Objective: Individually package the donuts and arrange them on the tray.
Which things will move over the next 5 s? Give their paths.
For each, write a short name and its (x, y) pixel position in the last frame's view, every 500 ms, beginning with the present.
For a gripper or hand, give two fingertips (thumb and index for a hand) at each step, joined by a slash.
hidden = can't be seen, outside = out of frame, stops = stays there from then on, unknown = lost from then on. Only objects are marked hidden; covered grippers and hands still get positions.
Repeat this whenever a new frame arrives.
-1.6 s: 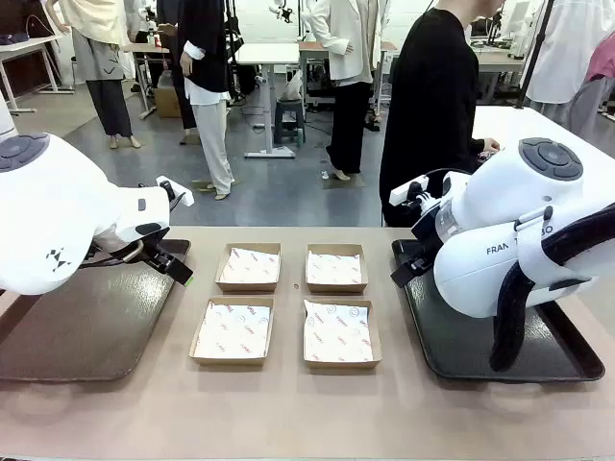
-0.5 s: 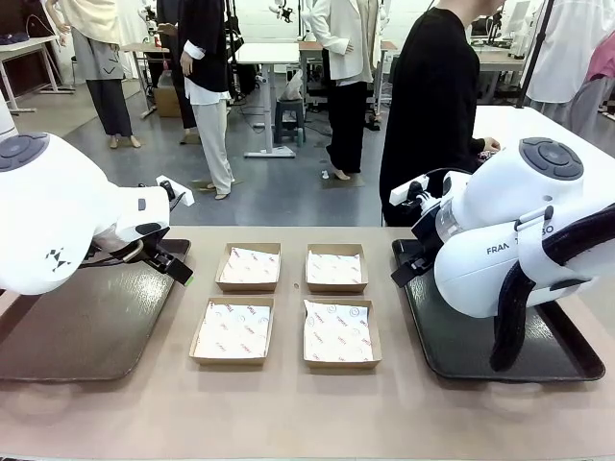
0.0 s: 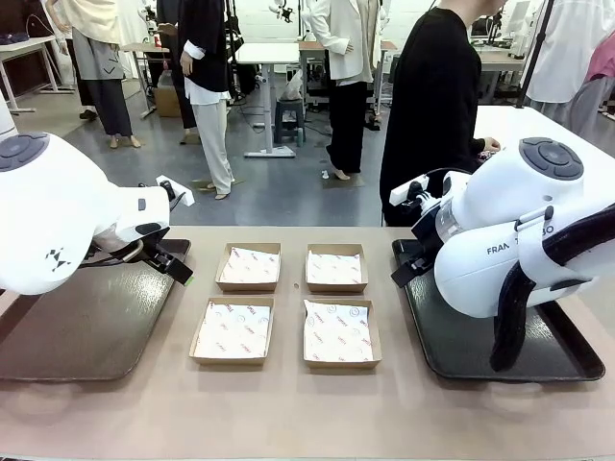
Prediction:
small black serving tray: hidden hidden hidden hidden (504, 150) (467, 152) (420, 154) (373, 157) (339, 163) (309, 171) (292, 178)
yellow frosted donut: hidden hidden hidden hidden (527, 153) (479, 154) (419, 156) (359, 158) (319, 164) (285, 170) (266, 177)
red frosted donut: hidden hidden hidden hidden (518, 140) (483, 145) (439, 152) (395, 158) (361, 166) (330, 174) (314, 181)
chocolate donut with sprinkles: hidden hidden hidden hidden (482, 138) (445, 140) (399, 142) (352, 144) (321, 148) (294, 153) (277, 159)
purple donut with white drizzle: hidden hidden hidden hidden (490, 152) (461, 150) (424, 148) (387, 145) (359, 150) (334, 156) (319, 162)
hand on the left: (496, 151)/(501, 149) (491, 147)/(496, 146) (488, 142)/(493, 142) (487, 136)/(493, 137) (486, 131)/(493, 132) (439, 136)/(443, 138) (381, 143)/(379, 147) (323, 150)/(316, 156) (285, 155)/(277, 161) (252, 160)/(245, 165) (231, 165)/(224, 171)
hand on the right: outside outside outside outside outside outside outside (414, 154)/(422, 158) (395, 160)/(402, 166) (371, 169)/(378, 175) (357, 175)/(365, 182)
robot's left gripper: (186, 280)/(155, 259) (169, 261)/(139, 233) (164, 293)/(134, 266) (150, 286)/(121, 256) (179, 261)/(157, 259) (136, 227)/(131, 266) (64, 211)/(71, 258) (20, 211)/(29, 259) (14, 215)/(20, 262) stops
robot's right gripper: (429, 260)/(396, 282) (444, 258)/(413, 287) (475, 291)/(445, 326) (481, 298)/(451, 334) (464, 302)/(446, 306) (520, 290)/(538, 247) (569, 313)/(594, 265) (604, 312)/outside (613, 310)/outside stops

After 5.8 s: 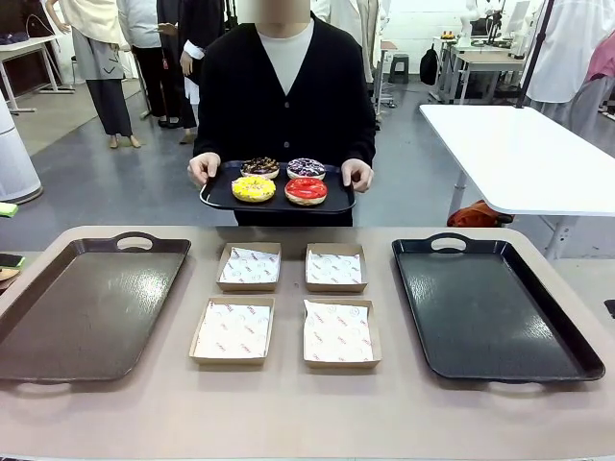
small black serving tray: (279, 187) (281, 186) (290, 180) (299, 176) (300, 174) stops
yellow frosted donut: (254, 189) (256, 188) (265, 182) (274, 177) (276, 175) stops
red frosted donut: (306, 191) (308, 190) (317, 183) (324, 179) (325, 176) stops
chocolate donut with sprinkles: (259, 169) (261, 169) (272, 163) (280, 160) (281, 158) stops
purple donut with white drizzle: (306, 170) (307, 169) (317, 163) (323, 160) stops
hand on the left: (212, 176)/(205, 182) (214, 176)/(206, 182) (226, 170)/(219, 177) (236, 168)/(228, 174) stops
hand on the right: (347, 184)/(356, 189) (348, 183)/(357, 188) (357, 178)/(365, 183) (362, 174)/(370, 179) stops
robot's right gripper: (612, 310)/outside (612, 310)/outside (612, 310)/outside (612, 310)/outside (612, 308)/outside (542, 209)/(538, 162) (432, 206)/(399, 183) (397, 234)/(358, 224) (382, 259)/(343, 253) stops

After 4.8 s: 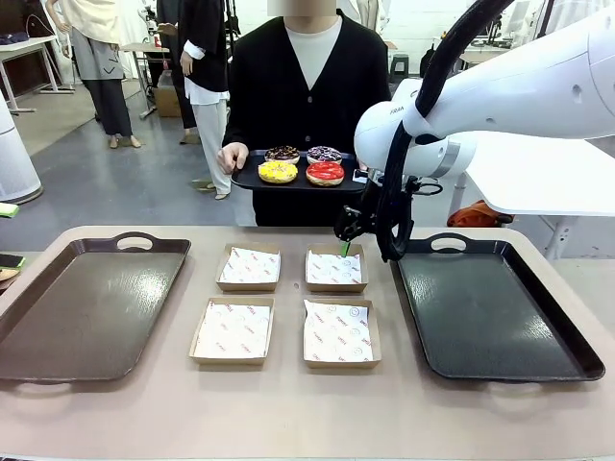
small black serving tray: (302, 171) (302, 171) (302, 170) (301, 169) (301, 169) (299, 170) (295, 169) (293, 170) (292, 171) (291, 173) (291, 179)
yellow frosted donut: (278, 172) (279, 173) (279, 172) (278, 171) (277, 171) (275, 172) (272, 171) (271, 172) (270, 173) (269, 175) (268, 182)
chocolate donut with sprinkles: (282, 156) (283, 155) (283, 155) (281, 155) (280, 155) (280, 155) (277, 154) (275, 154) (274, 156) (273, 159) (272, 165)
purple donut with white drizzle: (324, 157) (325, 156) (324, 156) (323, 156) (323, 156) (321, 156) (319, 155) (317, 155) (316, 155) (315, 158) (312, 153)
paper-lined cardboard box: (336, 268) (336, 268) (336, 268) (336, 268) (337, 268) (339, 270) (345, 249) (347, 218) (346, 204) stops
hand on the left: (239, 167)/(232, 172) (240, 167)/(233, 172) (240, 167)/(233, 172) (240, 167)/(232, 171) (239, 166)/(231, 171) (238, 167)/(230, 172) (234, 166)/(226, 171) (230, 162)/(220, 168) (265, 159)/(266, 163) (314, 159)/(330, 159) (308, 158)/(325, 159)
robot's right gripper: (382, 260)/(343, 255) (386, 256)/(346, 252) (382, 264)/(343, 261) (366, 269)/(359, 268) (362, 269)/(359, 268) (362, 266)/(362, 266) (373, 246)/(373, 246) (378, 211)/(378, 211) (374, 187)/(373, 187) (375, 192)/(375, 192) (375, 192)/(375, 192)

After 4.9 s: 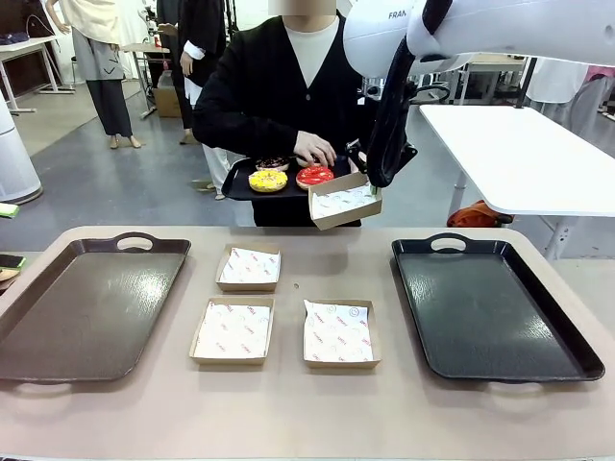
yellow frosted donut: (268, 181) (269, 184) (271, 186) (273, 186) (270, 186) (259, 186) (259, 183) (266, 179) (276, 174) stops
purple donut with white drizzle: (313, 161) (310, 149) (322, 178) (339, 200) (339, 201) (345, 199) (372, 193) (415, 203) (456, 224) (454, 237) (455, 234)
paper-lined cardboard box: (345, 201) (345, 201) (345, 202) (345, 204) (345, 204) (351, 202) (380, 194) (425, 204) (467, 225) (465, 239) (466, 236)
hand on the left: (309, 163)/(326, 166) (302, 161)/(322, 162) (306, 194)/(328, 195) (304, 205)/(318, 207) (231, 169)/(216, 183) (219, 180)/(211, 186) (219, 178)/(211, 183) (226, 173)/(218, 179) (235, 168)/(228, 174) stops
robot's left gripper: (15, 216)/(22, 263) (15, 216)/(22, 263) (15, 216)/(22, 263) (15, 216)/(22, 263) (15, 216)/(22, 263) (15, 216)/(22, 263) (33, 209)/(33, 254) (119, 181)/(89, 213) (192, 197)/(148, 208) (224, 231)/(183, 234) (238, 247)/(199, 249)
robot's right gripper: (375, 192)/(375, 192) (375, 192)/(375, 192) (375, 192)/(375, 192) (375, 192)/(375, 192) (375, 192)/(375, 192) (375, 192)/(375, 192) (391, 186)/(390, 186) (475, 183)/(474, 183) (497, 227)/(496, 227) (495, 234)/(494, 234) (495, 233)/(494, 232)

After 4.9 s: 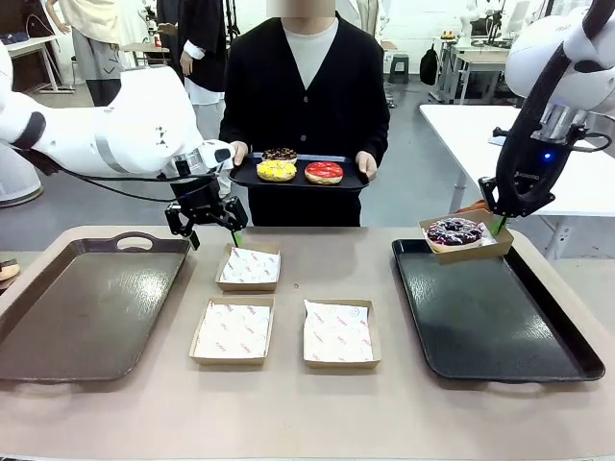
purple donut with white drizzle: (455, 234) (455, 234) (455, 234) (452, 237) (436, 244) (430, 257) (429, 262) (432, 262) (435, 264) (436, 270) (437, 272)
paper-lined cardboard box: (466, 236) (466, 236) (466, 236) (463, 239) (447, 245) (439, 257) (437, 262) (440, 262) (442, 264) (444, 271) (445, 274)
robot's left gripper: (238, 244)/(198, 247) (238, 256)/(199, 256) (238, 256)/(199, 256) (235, 256)/(197, 255) (232, 257)/(195, 255) (239, 257)/(202, 255) (245, 257)/(208, 256) (245, 257)/(208, 256) (245, 257)/(208, 256) (242, 258)/(214, 259) (233, 261)/(224, 261)
robot's right gripper: (495, 233)/(494, 232) (495, 233)/(494, 233) (495, 233)/(494, 233) (492, 234)/(491, 234) (473, 241)/(473, 241) (464, 252)/(463, 252) (463, 258)/(463, 258) (466, 257)/(465, 257) (473, 255)/(462, 254) (485, 254)/(453, 252) (490, 254)/(452, 252)

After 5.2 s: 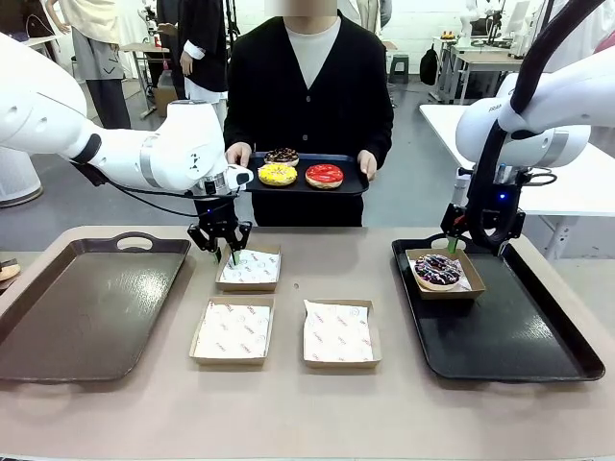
chocolate donut with sprinkles: (282, 158) (282, 158) (283, 158) (283, 157) (282, 155) (282, 154) (276, 159) (267, 167) (257, 176) (252, 187) (248, 200)
paper-lined cardboard box: (249, 267) (249, 261) (249, 256) (242, 226) (238, 206) stops
hand on the left: (243, 165)/(234, 169) (244, 166)/(235, 169) (245, 166)/(236, 170) (244, 165)/(234, 169) (241, 161)/(231, 167) (256, 154)/(260, 156) (259, 157)/(272, 157) (247, 168)/(259, 170) (234, 179)/(245, 184) (231, 180)/(237, 185) (235, 174)/(232, 178)
robot's left gripper: (237, 262)/(219, 262) (228, 262)/(228, 262) (226, 255)/(226, 255) (214, 210)/(214, 210) (210, 194)/(210, 194) stops
robot's right gripper: (492, 254)/(451, 251) (494, 252)/(453, 248) (497, 242)/(458, 230) (573, 216)/(558, 175) (611, 241)/(605, 193) outside outside stops

